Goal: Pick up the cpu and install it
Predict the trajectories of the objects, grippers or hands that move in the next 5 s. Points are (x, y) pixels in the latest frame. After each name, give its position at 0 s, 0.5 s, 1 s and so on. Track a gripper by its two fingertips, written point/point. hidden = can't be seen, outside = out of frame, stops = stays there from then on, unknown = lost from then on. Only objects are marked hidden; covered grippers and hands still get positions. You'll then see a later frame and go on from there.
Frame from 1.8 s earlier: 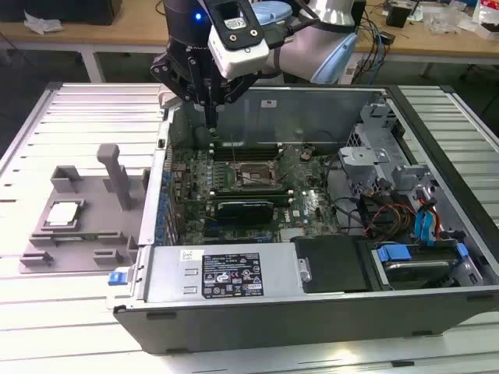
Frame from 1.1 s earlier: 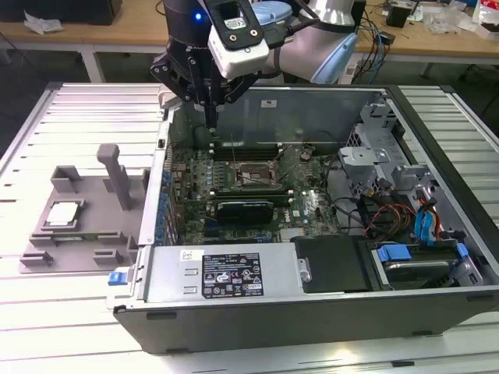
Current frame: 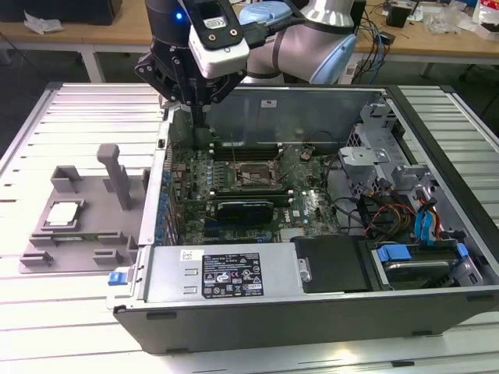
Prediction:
gripper: (202, 129)/(201, 129) (196, 129)/(195, 129) (189, 129)/(189, 129) (182, 129)/(181, 129) (173, 129)/(173, 129) (166, 129)/(166, 129) (158, 130)/(158, 130) (150, 130)/(150, 130) (137, 130)/(137, 130) (123, 130)/(122, 130) (116, 130)/(115, 130)

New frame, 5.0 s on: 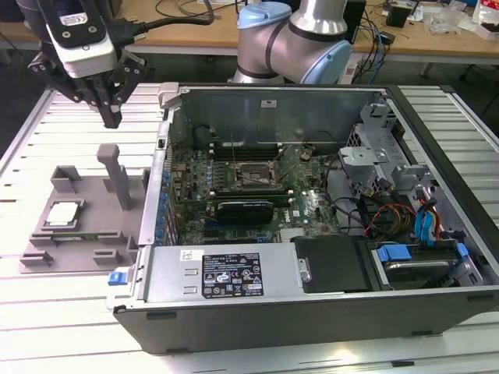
gripper: (116, 130)/(115, 130) (105, 131)/(105, 131) (94, 131)/(94, 131) (85, 131)/(84, 131) (77, 131)/(76, 131) (71, 133)/(71, 133) (67, 140)/(67, 140) (66, 144)/(66, 144) (65, 148)/(65, 148) (65, 150)/(64, 150) (64, 154)/(63, 154)

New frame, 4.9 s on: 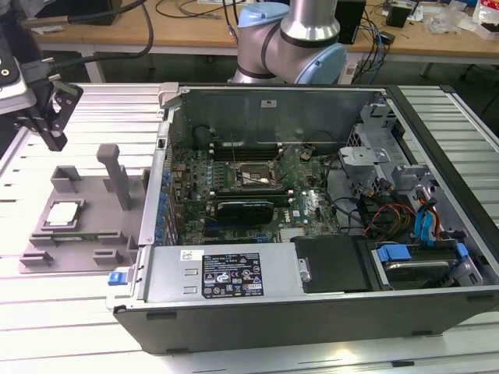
gripper: (64, 153)/(63, 153) (63, 157)/(63, 157) (62, 160)/(62, 160) (62, 165)/(61, 165) (62, 170)/(61, 170) (61, 171)/(61, 171) (61, 171)/(61, 171) (61, 171)/(60, 171) (59, 172)/(59, 172) stops

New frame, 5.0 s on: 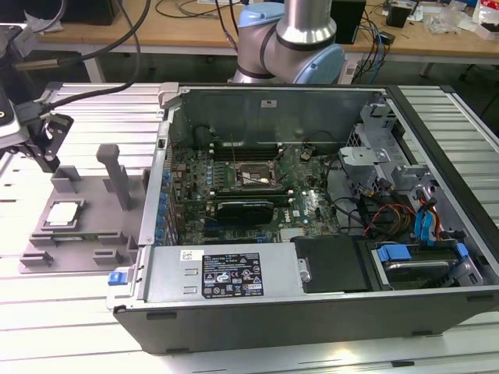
gripper: (58, 174)/(57, 174) (57, 176)/(57, 176) (57, 177)/(56, 177) (57, 179)/(56, 179) (56, 181)/(56, 181) (56, 183)/(56, 183) (57, 185)/(57, 185) (57, 187)/(56, 187) (56, 189)/(55, 189) (54, 192)/(54, 192) (54, 193)/(53, 193)

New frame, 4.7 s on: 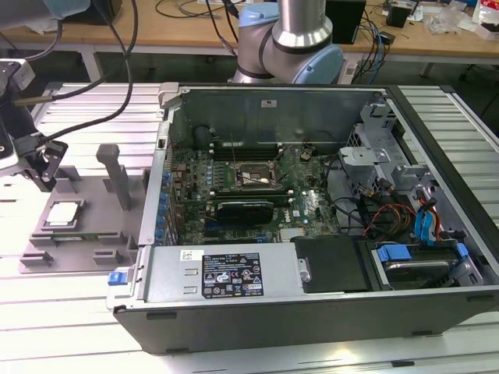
gripper: (54, 192)/(54, 192) (53, 195)/(53, 195) (57, 199)/(56, 199) (58, 201)/(58, 201) (61, 204)/(61, 204) (63, 206)/(63, 206) (64, 208)/(64, 208) (65, 208)/(64, 208) (73, 207)/(56, 209) (79, 207)/(49, 209) (80, 211)/(50, 214)

